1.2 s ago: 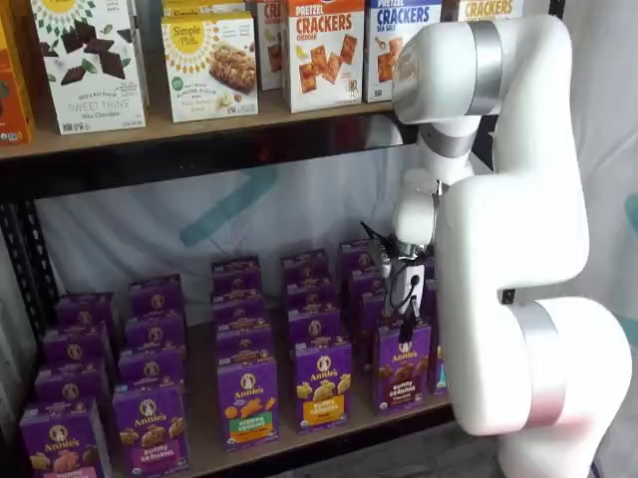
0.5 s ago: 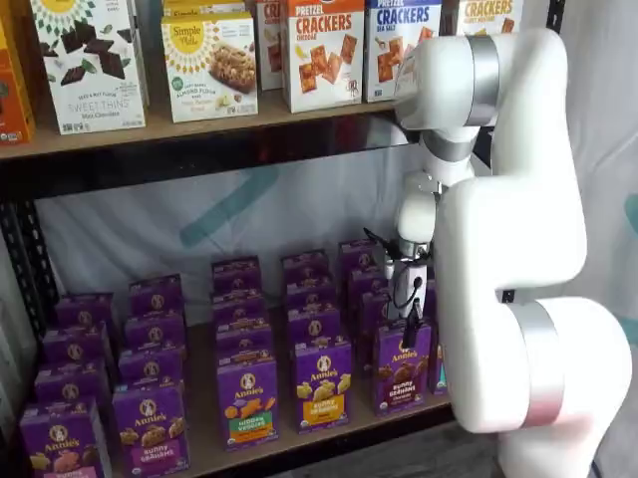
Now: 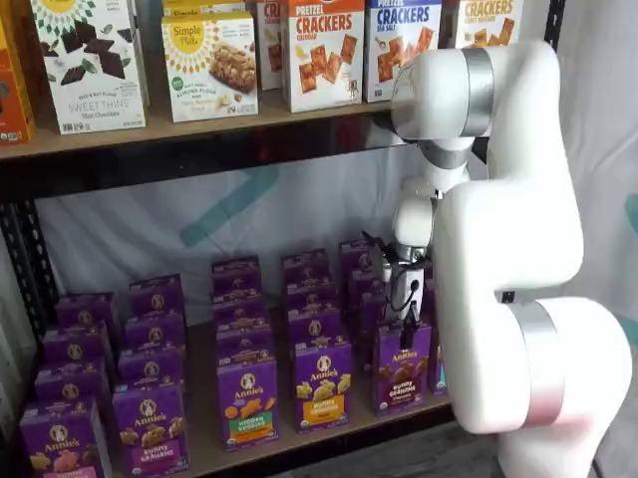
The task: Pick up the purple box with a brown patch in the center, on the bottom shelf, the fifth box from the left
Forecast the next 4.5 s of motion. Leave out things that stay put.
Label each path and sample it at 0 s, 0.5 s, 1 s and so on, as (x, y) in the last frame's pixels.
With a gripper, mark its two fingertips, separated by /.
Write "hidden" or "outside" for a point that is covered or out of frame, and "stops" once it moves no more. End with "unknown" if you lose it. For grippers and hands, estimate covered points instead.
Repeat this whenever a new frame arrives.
purple Annie's chocolate Bunny Grahams box: (402, 367) (402, 367) (402, 367) (402, 367) (402, 367) (402, 367) (403, 368) (404, 371) (405, 377) (406, 382)
robot gripper: (406, 350)/(395, 333) (404, 353)/(394, 336) (403, 358)/(393, 340) (402, 361)/(393, 344) (401, 361)/(395, 348) (401, 359)/(396, 350) (400, 358)/(396, 351) (400, 359)/(397, 353) (400, 364)/(397, 357) (401, 367)/(398, 361)

